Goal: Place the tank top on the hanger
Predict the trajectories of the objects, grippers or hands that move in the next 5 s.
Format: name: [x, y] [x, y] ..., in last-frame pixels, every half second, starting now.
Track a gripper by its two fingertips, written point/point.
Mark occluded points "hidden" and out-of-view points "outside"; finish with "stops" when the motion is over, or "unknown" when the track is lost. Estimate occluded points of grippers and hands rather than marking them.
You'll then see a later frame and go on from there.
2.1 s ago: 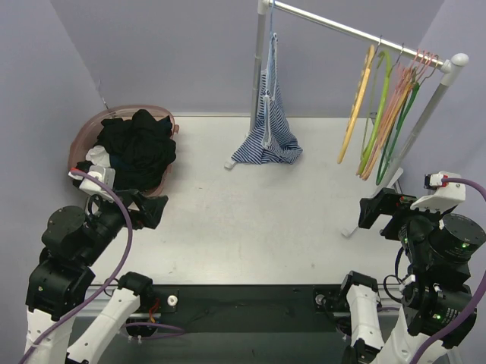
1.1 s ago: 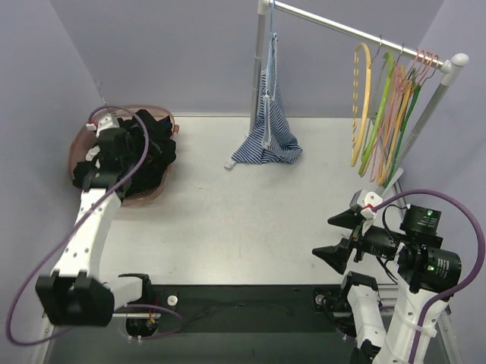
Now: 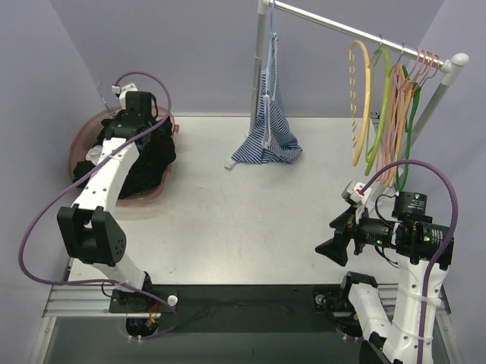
black tank top: [140, 155] [172, 158] [208, 162] [254, 207] [259, 237] [259, 237] [259, 237] [259, 237] [258, 236] [252, 225] [245, 210]
robot's left gripper: [149, 133]/[149, 133] [141, 82]/[141, 82] [182, 79]/[182, 79] [236, 142]/[236, 142] [216, 188]/[237, 196] [210, 214]/[229, 220] [212, 232]/[231, 236] [231, 255]/[249, 263] [239, 252]/[247, 254] [218, 227]/[220, 227] [188, 194]/[189, 194]
robot's right gripper: [316, 248]/[328, 225] [318, 245]/[331, 221] [317, 245]/[331, 222] [317, 245]/[331, 222] [315, 248]/[325, 222] [312, 258]/[312, 230] [299, 262]/[296, 238] [281, 261]/[287, 247] [284, 250]/[285, 249] [272, 212]/[272, 212] [284, 177]/[284, 177]

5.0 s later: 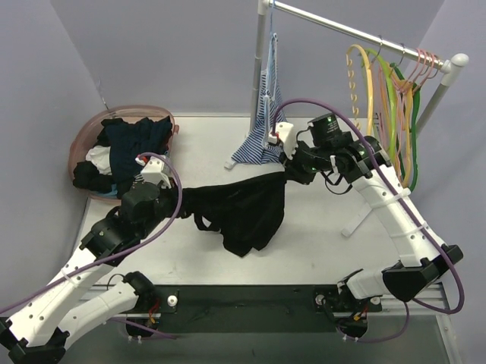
black tank top: [245, 209] [248, 217] [250, 222] [250, 222] [250, 222] [250, 222] [250, 222] [247, 218] [238, 211] [239, 223] [241, 236]
robot's left gripper: [187, 194]/[188, 194] [200, 210]/[201, 210] [208, 212]/[225, 209] [184, 233]/[202, 229] [183, 241]/[199, 234] [189, 239]/[203, 231] [211, 227]/[225, 221] [214, 225]/[214, 225] [176, 182]/[176, 182] [210, 207]/[210, 207] [196, 208]/[214, 209]
robot's right gripper: [285, 177]/[285, 177] [295, 193]/[295, 193] [281, 212]/[289, 199] [232, 217]/[240, 207] [221, 227]/[228, 223] [227, 219]/[227, 219] [257, 212]/[257, 212] [262, 203]/[262, 203] [287, 176]/[287, 176] [290, 199]/[291, 198] [290, 196]/[296, 179]

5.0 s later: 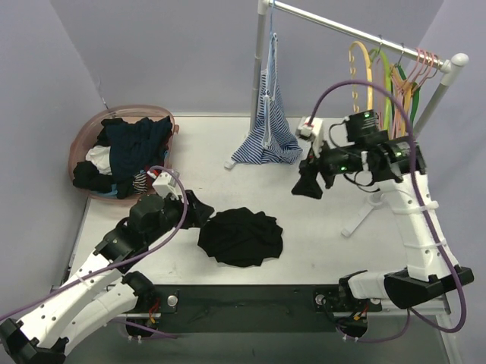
yellow hanger with wavy bar: [362, 99] [361, 101] [362, 100] [361, 101] [362, 99] [364, 96] [360, 98] [338, 133] [320, 189] [300, 216] [291, 224]
robot's left gripper: [195, 208]/[213, 208] [191, 210]/[210, 211] [192, 212]/[211, 213] [192, 212]/[211, 213] [193, 213]/[211, 214] [194, 212]/[213, 213] [196, 211]/[214, 213] [202, 206]/[219, 216] [206, 204]/[218, 227] [215, 203]/[222, 230] [230, 202]/[233, 228]
robot's right gripper: [293, 191]/[299, 174] [339, 129]/[356, 123] [358, 116]/[377, 118] [356, 114]/[374, 117] [357, 116]/[359, 116] [358, 109]/[360, 109] [356, 102]/[359, 102] [339, 143]/[341, 142] [328, 205]/[329, 203] [315, 235]/[315, 233] [308, 234]/[308, 232]

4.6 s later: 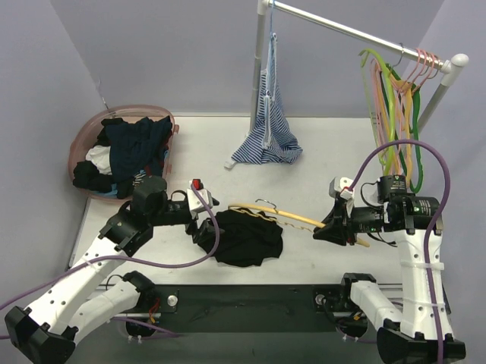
yellow hanger with wavy bar: [296, 221] [290, 225] [286, 231] [289, 235] [291, 235] [298, 235] [309, 232] [305, 224] [294, 214] [293, 206] [293, 199]
robot's left gripper: [219, 203]/[224, 230] [233, 204]/[236, 230] [248, 221]/[249, 225] [254, 232]/[255, 236] [257, 232]/[258, 236] [242, 213]/[255, 232] [198, 219]/[217, 219] [206, 224]/[206, 224] [207, 218]/[207, 218] [208, 215]/[208, 215] [207, 210]/[207, 210]
robot's right gripper: [313, 234]/[313, 232] [307, 234]/[307, 232] [308, 233]/[308, 231] [297, 233]/[294, 220] [293, 242]/[290, 233] [297, 233]/[297, 232] [307, 231]/[307, 229] [305, 229]/[305, 227] [288, 211]/[288, 209] [285, 202]/[285, 201] [288, 198]/[288, 196]

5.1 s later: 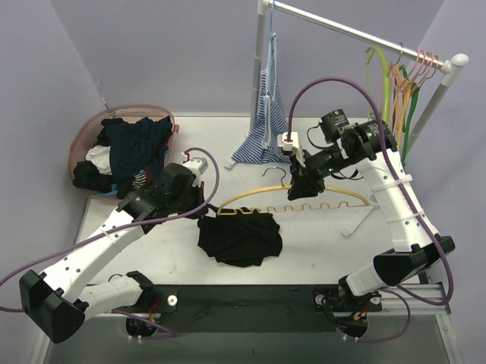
yellow hanger with wavy bar: [293, 198] [284, 195] [279, 196] [273, 196] [267, 193] [263, 194] [262, 208] [263, 209] [235, 211] [219, 206] [210, 203]
robot's left gripper: [206, 210]/[206, 210] [211, 206]/[211, 206] [217, 191]/[217, 191] [212, 188]/[212, 188] [218, 180]/[224, 179] [194, 169]/[216, 189] [223, 186]/[231, 214] [235, 212]/[236, 215] [216, 219]/[218, 222] [203, 214]/[206, 214] [196, 211]/[199, 211]
robot's right gripper: [288, 198]/[288, 196] [277, 197]/[277, 195] [267, 200]/[267, 198] [266, 192]/[267, 190] [255, 192]/[256, 191] [254, 192]/[254, 190] [261, 210]/[260, 208] [262, 211]/[262, 210] [274, 203]/[276, 188] [260, 237]/[263, 226] [241, 241]/[248, 229]

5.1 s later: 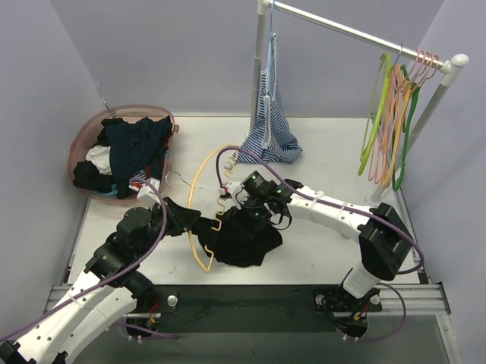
black tank top: [239, 237] [239, 236] [243, 230] [244, 224] [240, 225] stops
yellow hanger with wavy bar: [209, 202] [208, 204] [224, 188] [232, 176] [221, 167] [228, 165] [235, 179] [237, 189] [235, 192] [233, 195] [232, 199]
robot's left gripper: [196, 212]/[199, 211] [195, 215]/[198, 215] [203, 208]/[206, 210] [206, 205]/[209, 208] [198, 197]/[201, 200] [202, 197]/[204, 200] [203, 211]/[205, 216] [198, 209]/[201, 213] [193, 209]/[196, 213] [190, 211]/[192, 215] [187, 215]/[190, 220]
robot's right gripper: [241, 239]/[247, 228] [251, 223]/[251, 222] [280, 185]/[280, 185] [287, 165]/[287, 165] [281, 181]/[281, 181] [277, 182]/[277, 182] [283, 169]/[283, 169] [286, 167]/[286, 167] [288, 168]/[288, 168] [290, 168]/[290, 168] [294, 165]/[294, 165]

